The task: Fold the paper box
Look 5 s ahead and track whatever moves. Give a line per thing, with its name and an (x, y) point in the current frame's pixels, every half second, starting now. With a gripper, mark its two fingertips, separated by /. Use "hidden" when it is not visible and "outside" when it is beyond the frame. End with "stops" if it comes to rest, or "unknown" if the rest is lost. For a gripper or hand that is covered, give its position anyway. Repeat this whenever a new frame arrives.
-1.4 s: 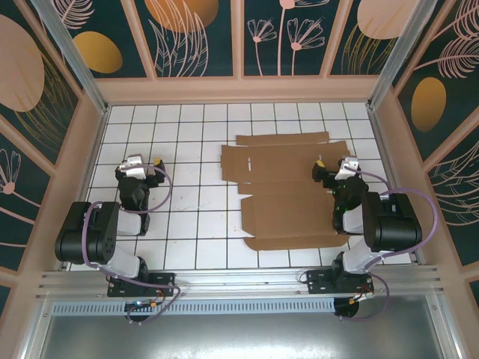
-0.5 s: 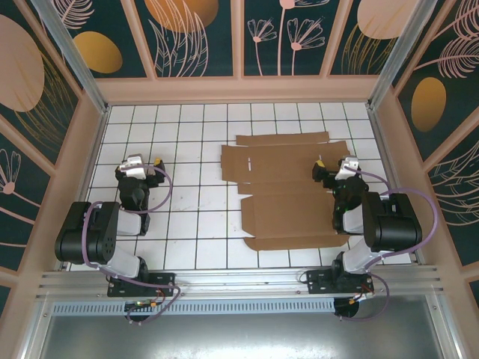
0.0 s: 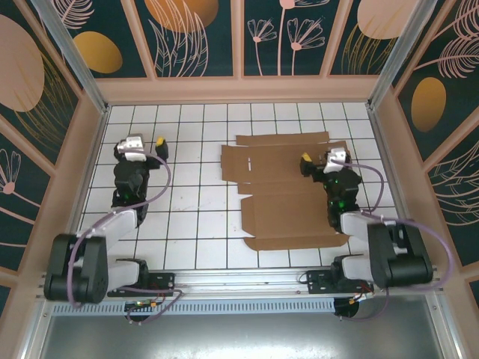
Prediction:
flat brown cardboard box blank: (290, 189) (290, 189) (290, 189) (292, 187) (284, 181) (277, 178) (272, 178) (268, 177) (266, 180) (265, 182) (257, 182)
robot's left gripper: (130, 140)/(158, 138) (159, 120)/(185, 114) (236, 182)/(256, 184) (269, 197)/(269, 197) (258, 184)/(258, 184) (243, 167)/(243, 167) (225, 158)/(227, 158) (234, 203)/(235, 203) (221, 189)/(222, 189) (229, 175)/(229, 175) (223, 185)/(224, 185)
robot's right gripper: (307, 154)/(333, 151) (287, 126)/(314, 125) (303, 173)/(319, 180) (324, 199)/(324, 199) (309, 202)/(309, 202) (258, 210)/(263, 212) (261, 195)/(266, 195) (277, 211)/(277, 211) (250, 219)/(254, 219) (275, 172)/(293, 175) (273, 191)/(289, 194)

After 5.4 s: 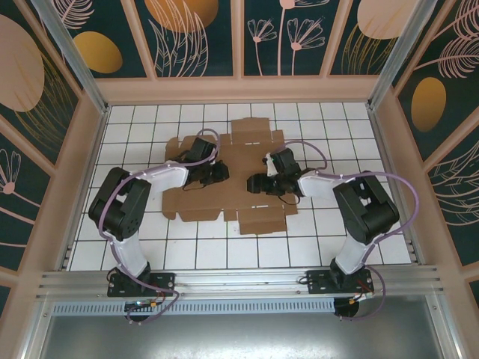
flat brown cardboard box blank: (233, 177) (233, 177) (233, 177) (233, 174) (233, 173) (250, 160) (251, 157) (250, 155) (234, 166) (230, 171) (228, 173)
robot's left gripper: (224, 176)/(227, 175) (229, 174)/(229, 174) (218, 176)/(219, 176) (220, 174)/(221, 174) (221, 174)/(221, 174) (215, 168)/(215, 168) (215, 173)/(216, 173) (225, 177)/(225, 177) (244, 195)/(244, 195) (218, 186)/(218, 186) (211, 193)/(212, 193)
robot's right gripper: (249, 187)/(263, 188) (274, 167)/(293, 170) (277, 166)/(290, 173) (271, 166)/(277, 171) (275, 173)/(276, 173) (290, 157)/(291, 157) (295, 145)/(296, 145) (281, 136)/(282, 136) (248, 151)/(248, 151) (237, 160)/(238, 159) (226, 170)/(226, 169)

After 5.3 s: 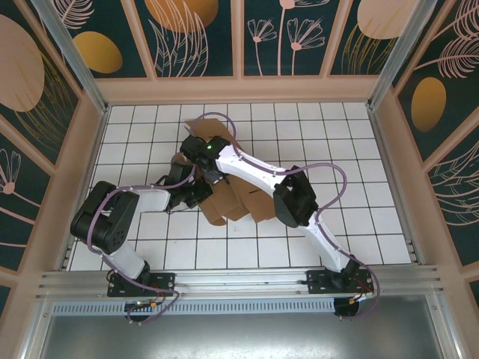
flat brown cardboard box blank: (226, 174) (234, 162) (233, 168) (233, 171) (240, 176) (246, 175) (246, 175) (244, 175) (240, 174) (237, 176) (233, 182)
robot's left gripper: (211, 192)/(211, 192) (206, 169)/(207, 169) (206, 168)/(207, 167) (206, 181)/(206, 181) (205, 184)/(205, 184) (204, 184)/(204, 183) (204, 186)/(204, 186) (204, 186)/(204, 186) (205, 186)/(206, 186) (201, 160)/(203, 159) (198, 159)/(200, 158)
robot's right gripper: (224, 171)/(225, 170) (252, 150)/(253, 149) (259, 153)/(260, 153) (271, 169)/(273, 169) (284, 175)/(289, 177) (289, 174)/(297, 178) (296, 169)/(305, 175) (294, 168)/(296, 168) (289, 169)/(292, 168) (278, 160)/(280, 159) (262, 155)/(269, 147)

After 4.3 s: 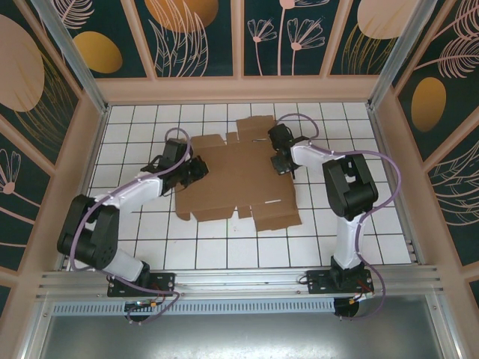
flat brown cardboard box blank: (239, 174) (235, 180) (231, 185) (229, 190) (237, 191) (244, 191) stops
robot's left gripper: (205, 170)/(206, 169) (195, 163)/(197, 162) (201, 165)/(202, 164) (202, 176)/(202, 176) (206, 185)/(206, 185) (221, 193)/(221, 192) (224, 178)/(227, 177) (226, 137)/(230, 135) (226, 159)/(227, 158) stops
robot's right gripper: (286, 166)/(288, 165) (267, 157)/(269, 154) (259, 143)/(279, 128) (273, 153)/(274, 153) (271, 182)/(271, 182) (266, 156)/(266, 156) (266, 161)/(267, 161) (276, 136)/(284, 136) (270, 161)/(275, 161) (279, 131)/(293, 135) (280, 131)/(293, 134)

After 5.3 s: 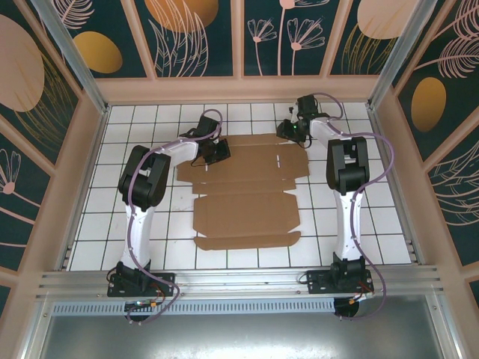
robot's right gripper: (278, 134)/(284, 136) (268, 131)/(271, 131) (257, 135)/(266, 134) (276, 130)/(289, 132) (292, 145)/(304, 151) (286, 149)/(291, 153) (279, 147)/(280, 148) (256, 153)/(264, 151) (282, 145)/(286, 145) (285, 153)/(286, 153) (291, 145)/(306, 145)

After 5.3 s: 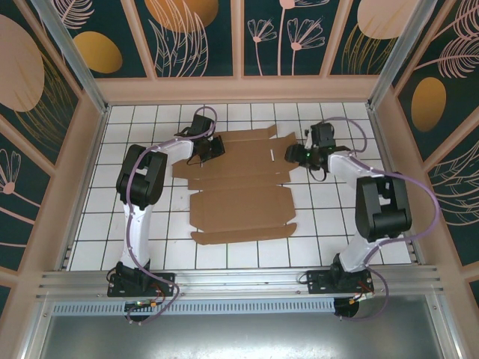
robot's left gripper: (222, 152)/(222, 152) (222, 152)/(222, 152) (222, 152)/(222, 152) (222, 152)/(222, 152) (205, 137)/(215, 132) (163, 148)/(178, 139) (176, 133)/(188, 127) (184, 135)/(194, 128) (191, 134)/(198, 128) (200, 131)/(208, 124) (159, 146)/(171, 138)
robot's right gripper: (289, 155)/(302, 160) (279, 171)/(289, 176) (267, 172)/(276, 175) (268, 161)/(281, 162) (251, 158)/(267, 155) (242, 165)/(259, 159) (240, 164)/(256, 159) (239, 163)/(254, 158) stops

